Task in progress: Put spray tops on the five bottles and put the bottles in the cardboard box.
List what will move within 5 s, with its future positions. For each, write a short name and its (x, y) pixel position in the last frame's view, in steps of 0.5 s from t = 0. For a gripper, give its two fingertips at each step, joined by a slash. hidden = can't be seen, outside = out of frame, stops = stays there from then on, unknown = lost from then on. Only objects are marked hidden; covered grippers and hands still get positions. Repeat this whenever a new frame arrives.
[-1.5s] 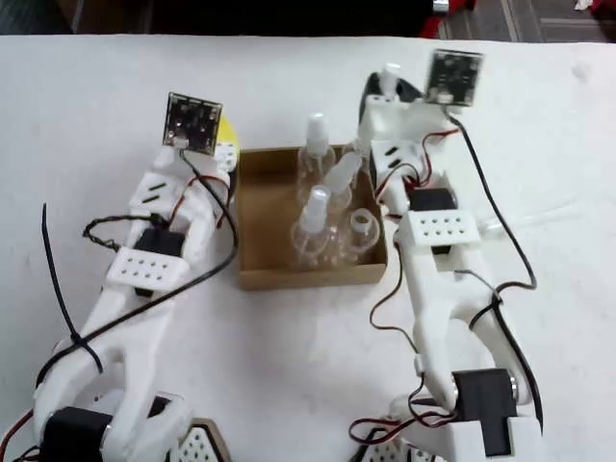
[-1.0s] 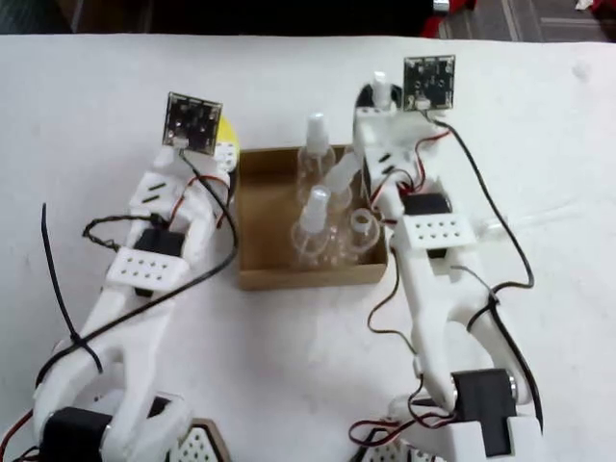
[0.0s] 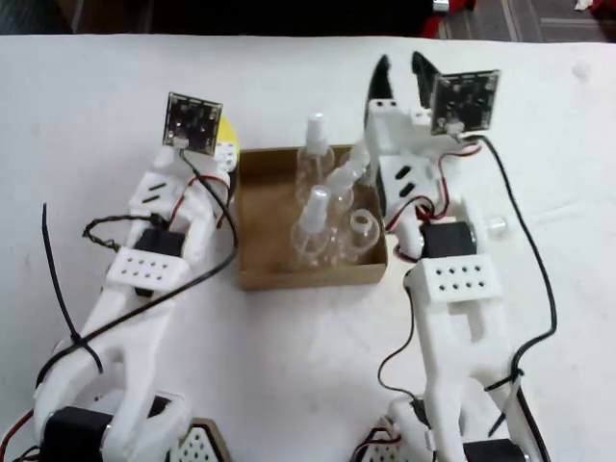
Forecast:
white spray top with tube: (499, 225) (499, 225) (499, 225) (499, 225) (499, 225) (499, 225) (499, 225) hidden (515, 240) (518, 242) hidden
right gripper: (386, 54)/(415, 51) (429, 68)/(452, 67) (473, 82)/(490, 84) (499, 127)/(512, 126) (499, 218)/(512, 208) (501, 234)/(513, 218) (503, 235)/(514, 215) (507, 230)/(518, 209) (520, 243)/(525, 221) (519, 243)/(524, 226) (512, 205)/(521, 191)

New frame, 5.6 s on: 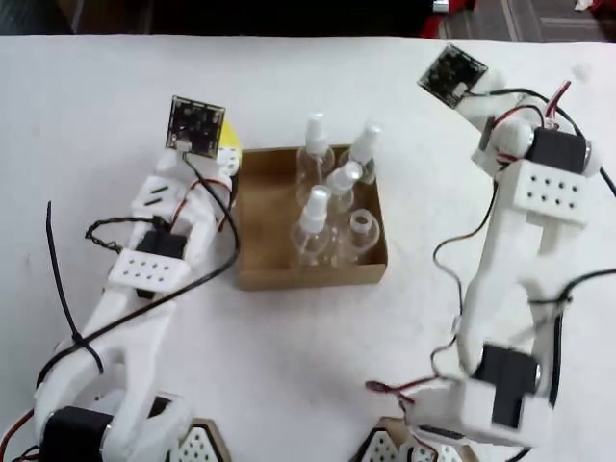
white spray top with tube: hidden hidden (425, 141) (430, 138) (413, 130) (389, 130) (376, 145) (366, 158) (365, 161) (364, 164) (362, 168)
right gripper: (503, 160)/(518, 149) (447, 130)/(471, 123) (403, 123)/(433, 114) (409, 119)/(441, 109) (395, 110)/(424, 103) (372, 110)/(398, 105) (358, 127)/(383, 120) (347, 141)/(371, 132) (346, 143)/(370, 135) (345, 145)/(369, 138) (342, 149)/(366, 141)

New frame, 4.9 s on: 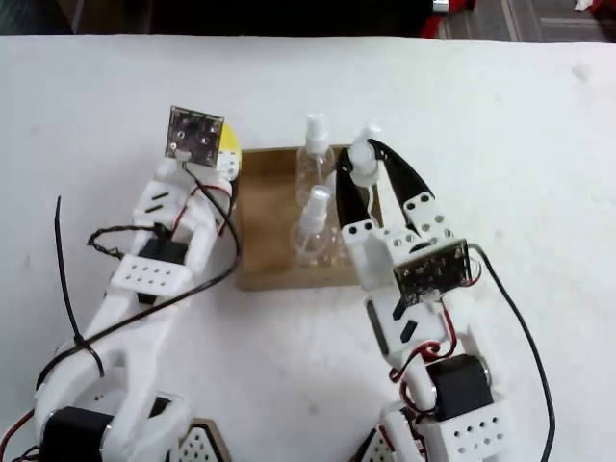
white spray top with tube: (364, 167) (357, 176) (351, 198) (371, 197) (368, 208) (364, 212) stops
left gripper: (212, 115)/(219, 116) (212, 115)/(219, 116) (212, 115)/(219, 116) (212, 115)/(219, 116) (212, 115)/(219, 116) (212, 115)/(219, 116) (202, 110)/(210, 112) (184, 103)/(193, 104) (102, 103)/(111, 107) (106, 198)/(115, 201) (163, 226)/(170, 228)
right gripper: (344, 147)/(368, 140) (338, 158)/(361, 149) (332, 183)/(354, 174) (355, 179)/(377, 174) (353, 185)/(378, 178) (348, 189)/(375, 180) (378, 200)/(403, 191) (434, 215)/(453, 208) (455, 257)/(474, 252) (455, 304)/(473, 299) (417, 260)/(429, 258)

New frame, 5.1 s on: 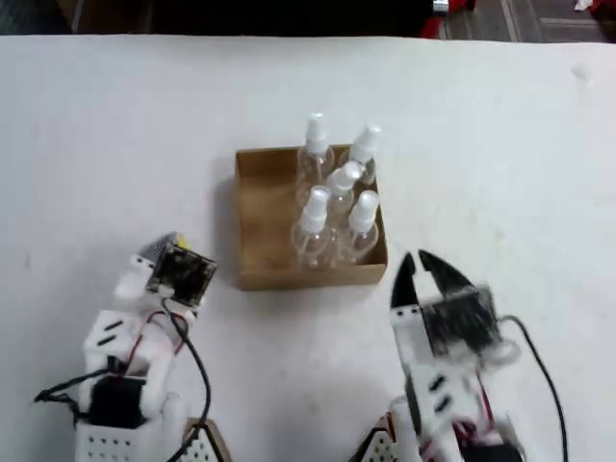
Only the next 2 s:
left gripper: (174, 232)/(181, 234) (187, 268)/(194, 270) (178, 299)/(186, 302) stops
right gripper: (409, 251)/(420, 250) (386, 287)/(396, 284) (379, 321)/(389, 319) stops

